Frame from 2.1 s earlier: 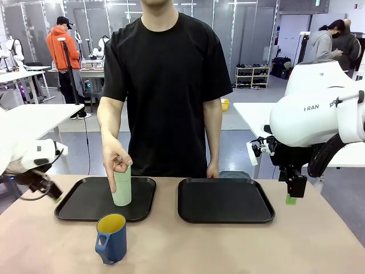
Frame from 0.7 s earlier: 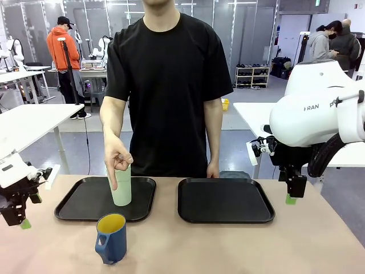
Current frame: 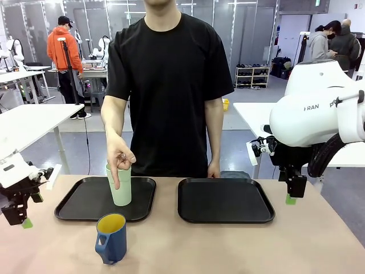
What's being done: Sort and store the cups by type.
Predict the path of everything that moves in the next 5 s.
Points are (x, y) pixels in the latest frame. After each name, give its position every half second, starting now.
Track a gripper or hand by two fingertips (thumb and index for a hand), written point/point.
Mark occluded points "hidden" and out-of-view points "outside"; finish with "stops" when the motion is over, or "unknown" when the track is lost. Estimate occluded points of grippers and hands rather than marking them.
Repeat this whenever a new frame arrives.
robot's left gripper: (29, 226)/(41, 202) (51, 234)/(64, 210) (65, 243)/(79, 218) (73, 244)/(86, 217) (83, 238)/(94, 213) (85, 236)/(97, 213) (87, 231)/(100, 209) (85, 231)/(99, 208) (85, 231)/(99, 209) (90, 234)/(104, 213) (92, 238)/(108, 217)

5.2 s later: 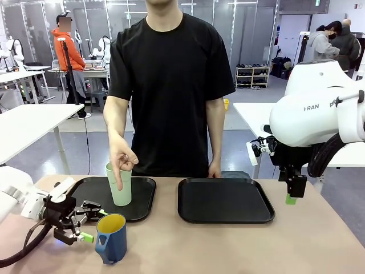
hand on the left: (137, 163)/(120, 190) (138, 163)/(121, 190) (138, 164)/(122, 191) (138, 164)/(122, 191) (137, 164)/(121, 191) (137, 164)/(121, 191) (137, 163)/(121, 190) (137, 162)/(121, 188) (129, 153)/(117, 172) (115, 145)/(112, 149) (128, 174)/(125, 180)
hand on the right: (210, 178)/(216, 182) (210, 178)/(217, 182) (210, 178)/(217, 182) (210, 178)/(216, 182) (210, 178)/(216, 182) (209, 178)/(216, 182) (210, 178)/(216, 182) (210, 178)/(216, 182) (210, 178)/(216, 181) (208, 178)/(215, 181) (202, 178)/(208, 181)
robot's left gripper: (94, 240)/(110, 219) (99, 242)/(115, 221) (103, 246)/(119, 226) (107, 249)/(124, 228) (109, 250)/(127, 229) (109, 255)/(128, 234) (110, 255)/(130, 235) (110, 256)/(130, 236) (115, 254)/(130, 239) (117, 253)/(129, 242) (114, 254)/(130, 239)

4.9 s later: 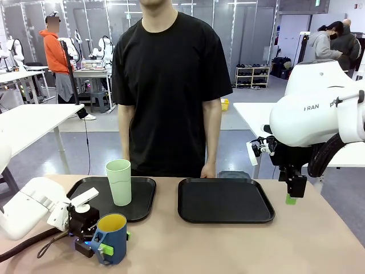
blue mug with yellow interior: (111, 239) (111, 240) (133, 230) (156, 219) (164, 217) (170, 207) (182, 199) (196, 197) (202, 197) (204, 195) (205, 195)
hand on the left: (130, 175)/(127, 180) (120, 174)/(117, 180) (116, 174)/(113, 181) (112, 175)/(109, 181) (111, 175)/(108, 182) (110, 175)/(107, 182) (110, 175)/(107, 182) (110, 175)/(107, 182) (110, 175)/(107, 182) outside outside
hand on the right: (202, 178)/(209, 182) (198, 178)/(204, 180) (194, 177)/(200, 180) (190, 177)/(195, 179) stops
robot's left gripper: (114, 253)/(130, 239) (115, 254)/(131, 239) (138, 249)/(150, 234) (167, 233)/(174, 217) (174, 228)/(180, 213) (175, 226)/(181, 211) (194, 204)/(194, 191) (210, 203)/(207, 191) (216, 205)/(212, 192) (217, 200)/(211, 188) (217, 201)/(211, 189)

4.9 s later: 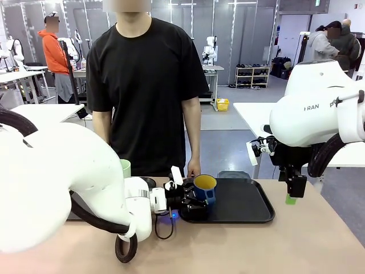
hand on the right: (189, 176)/(194, 179) (189, 176)/(194, 179) (189, 176)/(195, 179) (189, 176)/(195, 179) (189, 176)/(195, 179) (190, 176)/(196, 179) (192, 175)/(197, 179) (194, 176)/(199, 179) (196, 176)/(202, 179) (201, 176)/(207, 179) (207, 177)/(213, 180)
robot's left gripper: (217, 201)/(212, 188) (216, 200)/(210, 187) (215, 200)/(209, 188) (214, 198)/(209, 187) (215, 199)/(209, 187) (216, 194)/(209, 183) (218, 191)/(210, 181) (218, 192)/(210, 182) (219, 192)/(211, 183) (218, 194)/(208, 182) (216, 194)/(205, 181)

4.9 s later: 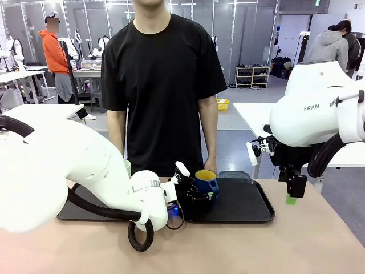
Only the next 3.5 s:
robot's left gripper: (217, 194)/(206, 181) (214, 191)/(203, 178) (211, 194)/(200, 181) (206, 199)/(195, 185) (199, 204)/(188, 190) (192, 215)/(181, 199) (191, 218)/(180, 201) (191, 218)/(180, 202)

